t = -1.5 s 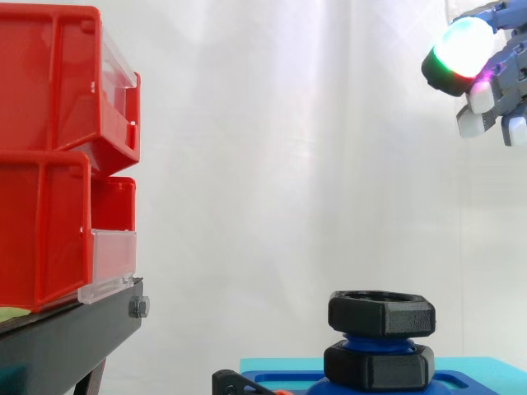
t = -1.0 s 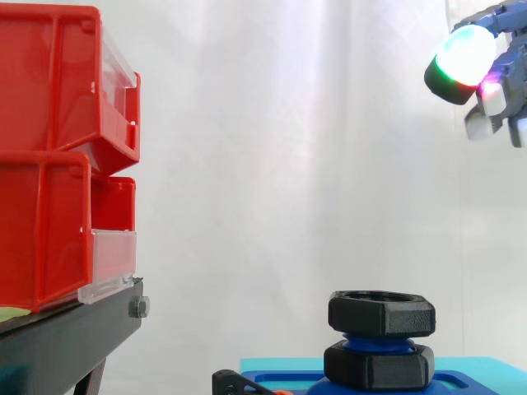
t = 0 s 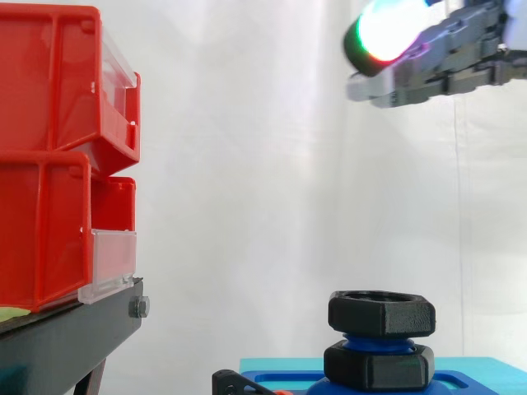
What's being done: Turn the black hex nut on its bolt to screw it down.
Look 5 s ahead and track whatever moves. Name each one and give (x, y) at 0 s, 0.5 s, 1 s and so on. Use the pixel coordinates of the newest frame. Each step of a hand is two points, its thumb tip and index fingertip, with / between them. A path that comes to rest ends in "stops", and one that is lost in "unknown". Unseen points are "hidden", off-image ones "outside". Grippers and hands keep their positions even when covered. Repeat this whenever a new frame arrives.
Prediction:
five-fingered robot hand: (525, 66)/(379, 60) (487, 137)/(345, 138) (448, 208)/(310, 216) (410, 260)/(291, 281) (375, 282)/(294, 323) (366, 267)/(309, 313) (365, 258)/(317, 307) (360, 247)/(312, 292) (359, 221)/(300, 268) (385, 217)/(287, 288) (408, 219)/(281, 310)

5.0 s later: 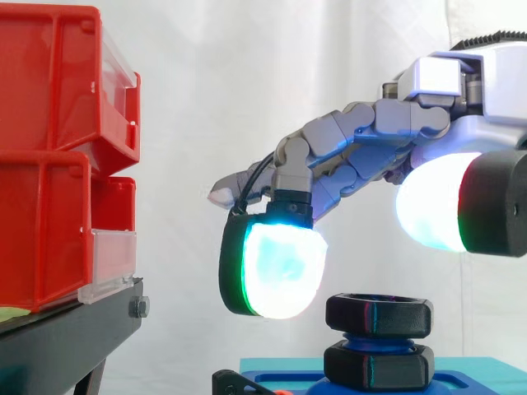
five-fingered robot hand: (408, 218)/(281, 309) (397, 237)/(283, 323) (386, 255)/(285, 337) (378, 263)/(293, 340) (379, 253)/(307, 324) (380, 249)/(319, 309) (378, 236)/(322, 295) (380, 222)/(293, 295) (399, 244)/(291, 329) (407, 268)/(324, 343) (398, 269)/(318, 327)

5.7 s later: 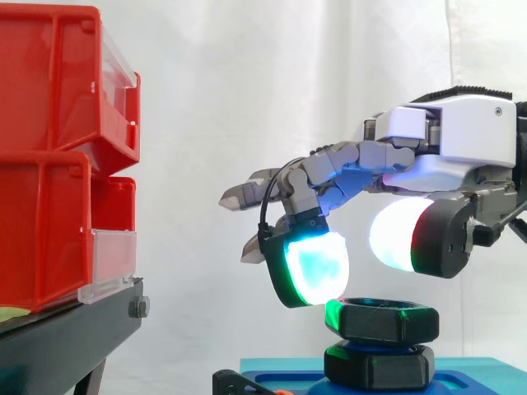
five-fingered robot hand: (378, 243)/(323, 296) (385, 208)/(305, 292) (416, 195)/(315, 330) (416, 220)/(343, 328) (390, 220)/(327, 315) (382, 216)/(319, 298) (385, 223)/(315, 296) (377, 153)/(267, 244) (413, 210)/(294, 312) (438, 253)/(316, 361) (420, 244)/(318, 338)

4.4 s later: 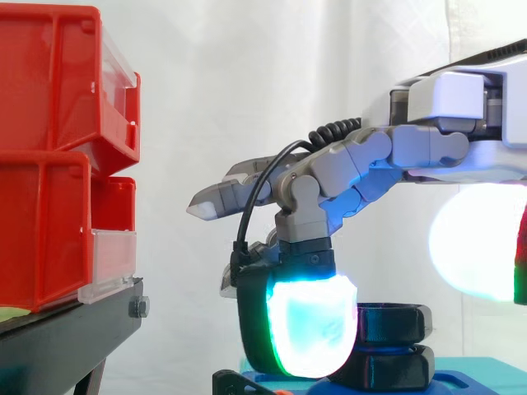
five-fingered robot hand: (442, 255)/(315, 365) (423, 246)/(317, 343) (405, 237)/(319, 320) (390, 216)/(316, 291) (392, 151)/(288, 236) (430, 193)/(299, 303) (437, 246)/(326, 337) (421, 261)/(323, 332) (402, 255)/(320, 315) (397, 231)/(318, 293) (396, 192)/(279, 271)

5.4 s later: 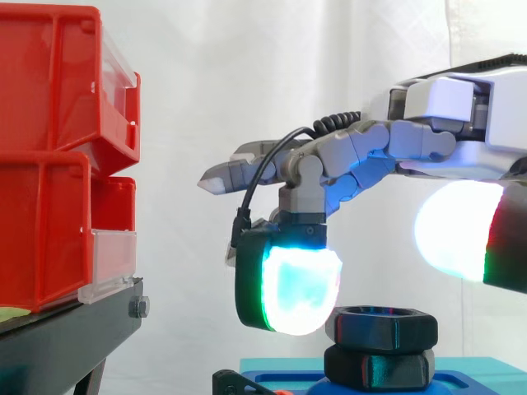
five-fingered robot hand: (426, 239)/(301, 326) (425, 270)/(308, 339) (416, 285)/(308, 338) (406, 267)/(319, 316) (396, 253)/(286, 300) (408, 284)/(295, 324) (427, 324)/(318, 357) (438, 328)/(300, 345) (432, 361)/(295, 334) (432, 372)/(296, 332) (433, 377)/(297, 334)

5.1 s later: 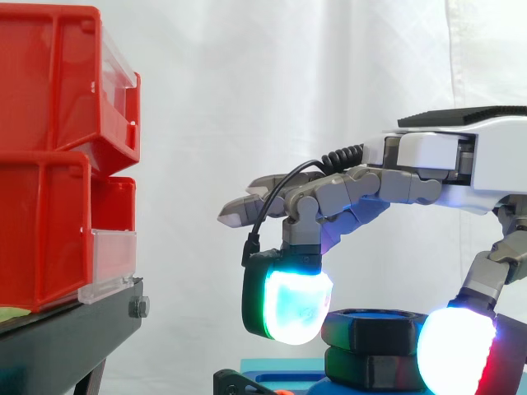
five-fingered robot hand: (433, 378)/(297, 335) (426, 366)/(293, 316) (430, 341)/(289, 313) (444, 314)/(288, 329) (448, 332)/(297, 344) (442, 356)/(301, 355) (429, 381)/(303, 359) (427, 385)/(304, 358) (428, 288)/(289, 305) (456, 218)/(335, 260) (507, 206)/(430, 243)

